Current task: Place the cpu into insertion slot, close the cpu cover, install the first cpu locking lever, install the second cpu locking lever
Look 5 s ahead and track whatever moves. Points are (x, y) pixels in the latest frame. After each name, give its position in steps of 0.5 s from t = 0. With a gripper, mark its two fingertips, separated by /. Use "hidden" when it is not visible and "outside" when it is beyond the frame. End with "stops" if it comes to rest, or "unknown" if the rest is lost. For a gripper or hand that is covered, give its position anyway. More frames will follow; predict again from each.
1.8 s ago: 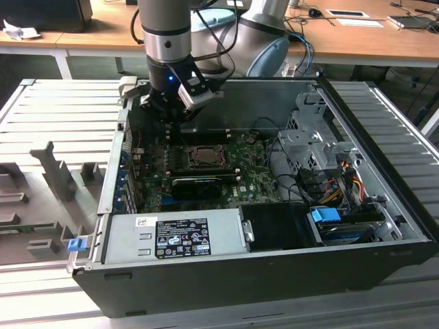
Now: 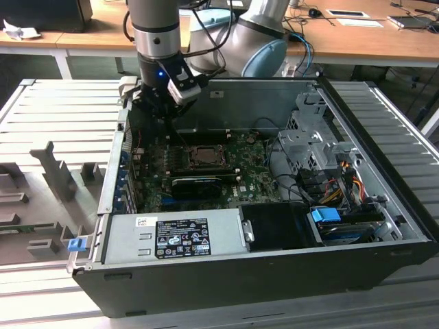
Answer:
metal CPU locking lever: (180, 136) (182, 135) (194, 138) (202, 140) (202, 140) (203, 140) stops
gripper: (170, 140)/(169, 140) (177, 140)/(176, 140) (190, 140)/(190, 140) (199, 140)/(199, 140) (200, 138)/(200, 138) (202, 141)/(202, 141) (204, 143)/(204, 143) (206, 144)/(206, 144) (208, 145)/(208, 145) (210, 146)/(210, 146) (211, 147)/(211, 147)

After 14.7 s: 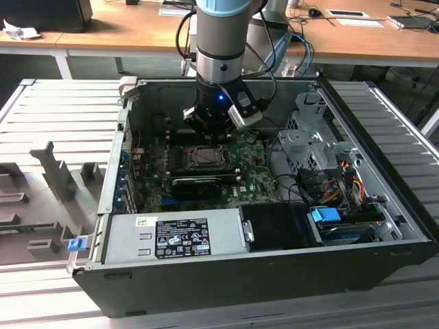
gripper: (217, 154)/(216, 154) (216, 158)/(216, 158) (217, 165)/(217, 165) (218, 167)/(217, 167) (211, 169)/(211, 169) (206, 170)/(206, 170) (202, 173)/(202, 173) (199, 176)/(199, 176) (198, 176)/(197, 176) stops

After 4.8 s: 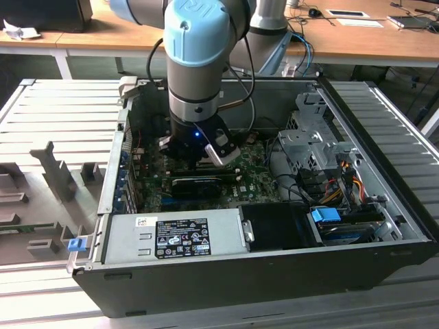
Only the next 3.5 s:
gripper: (196, 177)/(195, 177) (195, 178)/(194, 178) (194, 177)/(194, 177) (193, 178)/(192, 178) (192, 177)/(192, 177) (192, 178)/(191, 178) (191, 173)/(191, 173) (191, 169)/(191, 169)

